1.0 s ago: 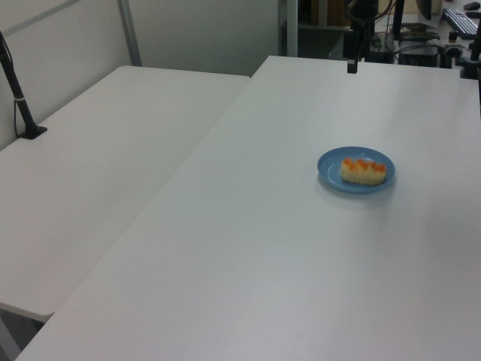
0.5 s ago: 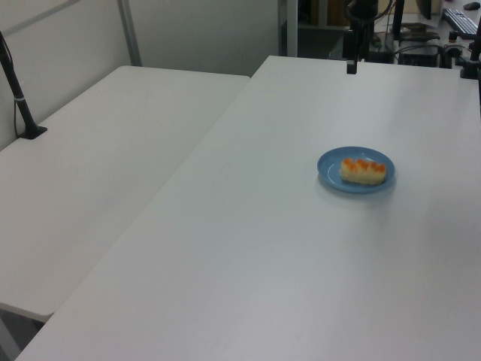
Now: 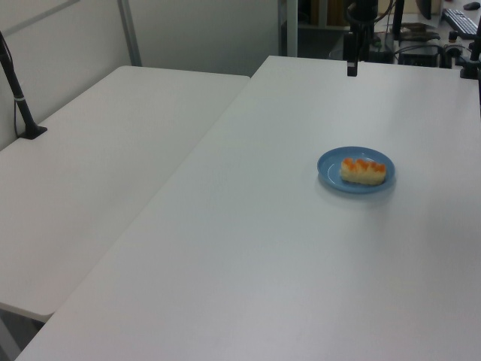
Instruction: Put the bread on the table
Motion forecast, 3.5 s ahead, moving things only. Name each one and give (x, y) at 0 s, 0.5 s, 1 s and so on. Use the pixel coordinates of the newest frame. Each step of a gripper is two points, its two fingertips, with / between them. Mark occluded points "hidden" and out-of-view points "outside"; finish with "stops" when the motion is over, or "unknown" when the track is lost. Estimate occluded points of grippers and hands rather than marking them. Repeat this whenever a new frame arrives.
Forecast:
bread with orange top: (363, 172) (363, 172) (363, 172) (363, 171) (349, 158) (314, 163) (287, 201) (282, 212)
gripper: (364, 62)/(353, 77) (363, 111)/(354, 128) (370, 151)/(366, 170) (365, 163)/(362, 176) (359, 153)/(356, 161) (315, 158)/(312, 166) (286, 200)/(281, 212) (284, 179)/(273, 198)

